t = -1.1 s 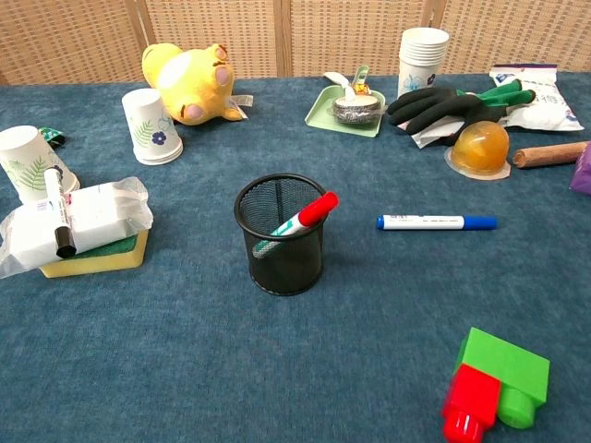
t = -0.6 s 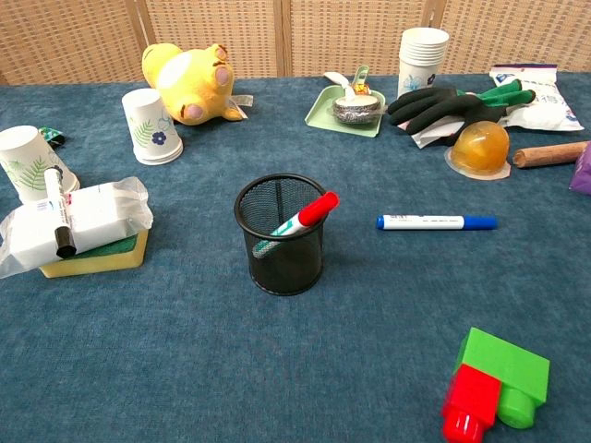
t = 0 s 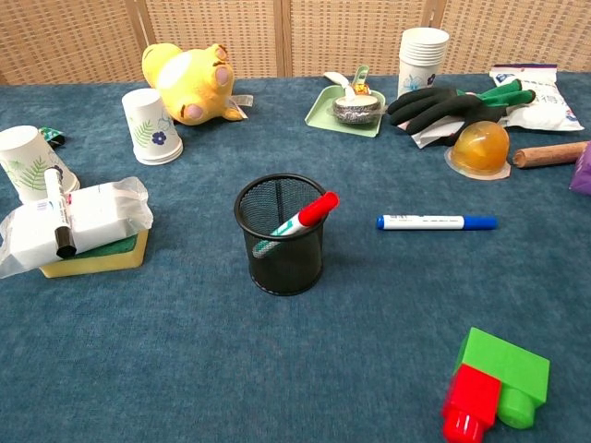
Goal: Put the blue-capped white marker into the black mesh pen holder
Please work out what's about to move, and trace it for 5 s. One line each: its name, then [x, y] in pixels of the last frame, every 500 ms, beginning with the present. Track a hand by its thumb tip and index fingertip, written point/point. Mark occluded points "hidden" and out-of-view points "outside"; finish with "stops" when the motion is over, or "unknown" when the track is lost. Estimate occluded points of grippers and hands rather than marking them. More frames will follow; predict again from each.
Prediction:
blue-capped white marker: [437, 222] [437, 222] [437, 222] [437, 222] [437, 222] [437, 222] [437, 208] [435, 172] [397, 115] [309, 87] [224, 93]
five-fingered robot hand: outside [514, 222]/[490, 161] [458, 234]/[436, 181] [431, 238]/[412, 191] [427, 241]/[412, 201] [428, 233]/[420, 204] [431, 213]/[428, 201] [431, 178]/[425, 165] [398, 122]/[392, 105] [317, 95]/[311, 78] [229, 100]/[228, 86]

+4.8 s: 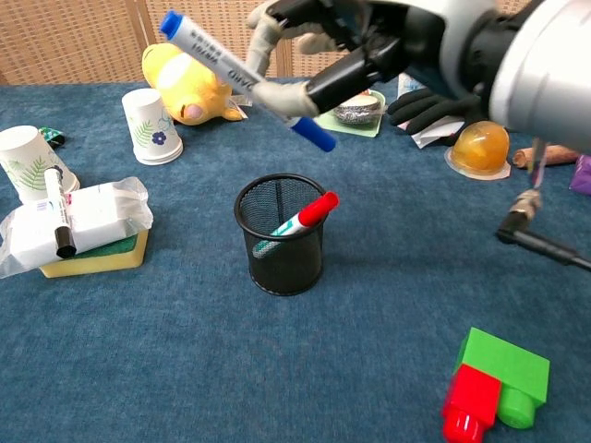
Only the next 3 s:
blue-capped white marker: [248, 82] [187, 109] [227, 128] [276, 132] [284, 194] [297, 223] [297, 223]
five-fingered robot hand: [256, 90]/[252, 75] [188, 115]/[191, 103] [226, 129]/[229, 118] [274, 131]/[277, 118] [302, 137]/[281, 129] [323, 97]/[293, 90] [481, 87]/[451, 31]

